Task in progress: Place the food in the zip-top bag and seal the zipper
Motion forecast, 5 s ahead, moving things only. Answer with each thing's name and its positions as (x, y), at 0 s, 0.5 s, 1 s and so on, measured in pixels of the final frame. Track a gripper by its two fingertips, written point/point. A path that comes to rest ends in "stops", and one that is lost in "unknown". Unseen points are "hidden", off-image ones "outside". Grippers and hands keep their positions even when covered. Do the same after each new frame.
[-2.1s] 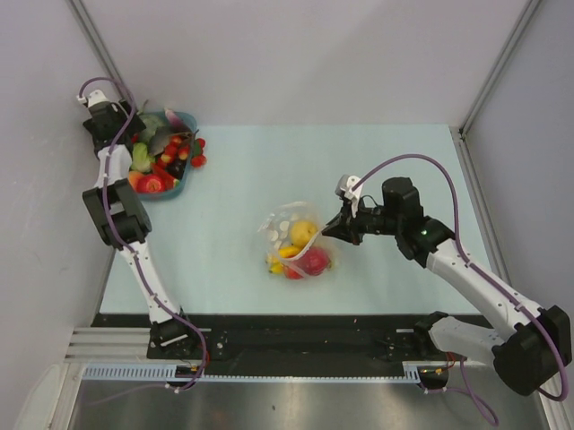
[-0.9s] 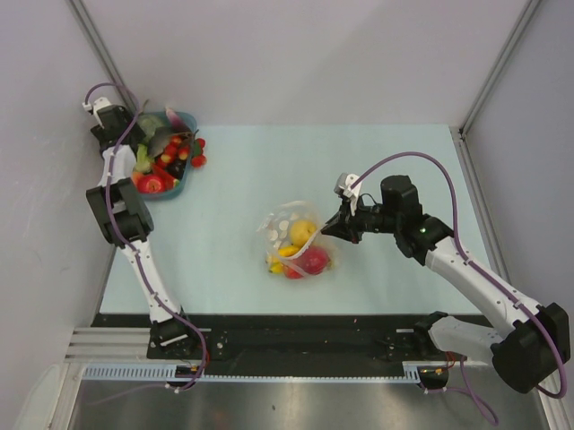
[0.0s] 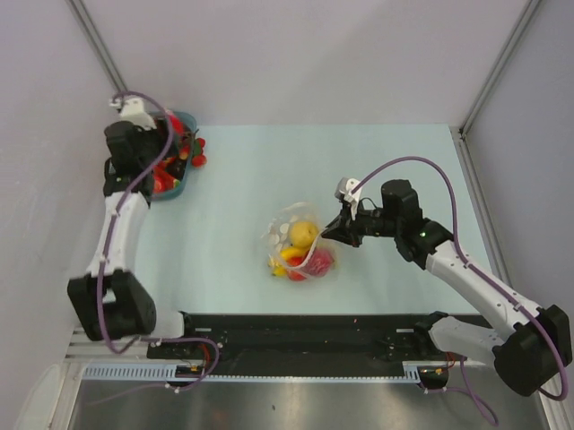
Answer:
large red tomato: (170, 128) (266, 206) (283, 247) (285, 254) (284, 252) (267, 270) stops
clear zip-top bag with food: (300, 244) (297, 246) (300, 250) (301, 251) (299, 252) (289, 269) (286, 277) stops
robot's left gripper: (155, 138)/(176, 135) (253, 205)/(267, 221) (269, 235)/(280, 264) (262, 237)/(259, 272) (261, 253)/(261, 253) (245, 262)/(245, 262) (248, 265)/(248, 265) (250, 266)/(250, 266) (252, 265)/(252, 265) (252, 264)/(252, 264) (258, 245)/(256, 266)
robot's right gripper: (322, 232)/(322, 232) (324, 234)/(324, 233) (325, 236)/(325, 236) (326, 237)/(326, 236) (327, 237)/(327, 237) (328, 258)/(333, 231) (331, 271)/(337, 245) (328, 298)/(328, 274) (318, 280)/(320, 269) (315, 290)/(317, 277) (317, 279)/(317, 279)

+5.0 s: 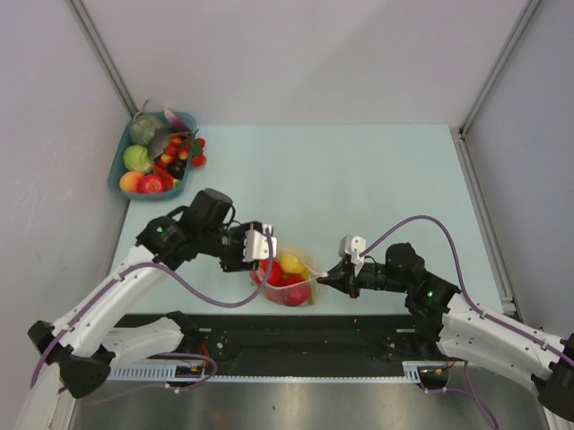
large red tomato: (270, 272) (271, 271) (272, 270) (272, 269) (278, 277) (275, 276) (278, 278) (282, 275) (290, 268) (300, 261) (355, 176)
clear zip-top bag with food: (285, 275) (285, 275) (286, 275) (286, 274) (292, 276) (293, 274) (295, 275) (301, 273) (310, 268) (319, 261) (369, 178)
robot's left gripper: (258, 245)/(256, 266) (311, 251)/(308, 274) (332, 265)/(331, 277) (324, 269)/(324, 271) (302, 262)/(302, 264) (294, 257)/(294, 259) (303, 260)/(303, 262) (287, 256)/(286, 258) (258, 251)/(258, 253) (251, 236)/(255, 258) (258, 214)/(271, 247)
robot's right gripper: (317, 279)/(317, 279) (317, 275)/(317, 275) (317, 274)/(317, 274) (320, 275)/(320, 275) (327, 269)/(327, 269) (324, 277)/(332, 250) (317, 269)/(320, 249) (324, 258)/(324, 258) (338, 253)/(338, 253) (343, 242)/(343, 242) (387, 167)/(387, 167)

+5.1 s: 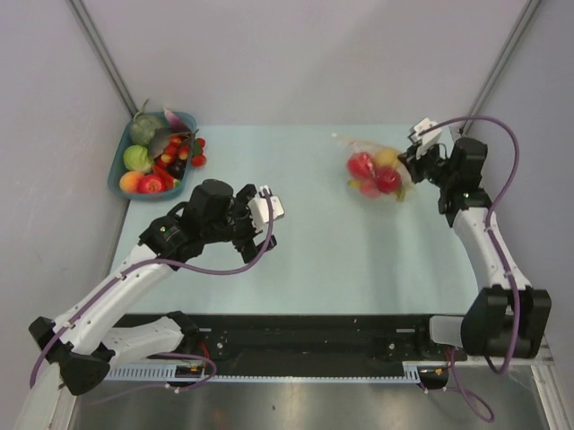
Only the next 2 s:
large red tomato: (361, 166) hidden hidden (385, 153) (385, 153)
clear zip-top bag with food: (375, 168) (412, 149) (405, 153) (402, 161) (402, 161)
robot's left gripper: (259, 213)/(272, 245) (250, 206)/(267, 234) (246, 206)/(264, 234) (240, 208)/(260, 228) (215, 187)/(240, 200)
robot's right gripper: (399, 155)/(399, 155) (443, 126)/(443, 126) (388, 169)/(388, 169) (369, 188)/(390, 168) (391, 181)/(422, 164)

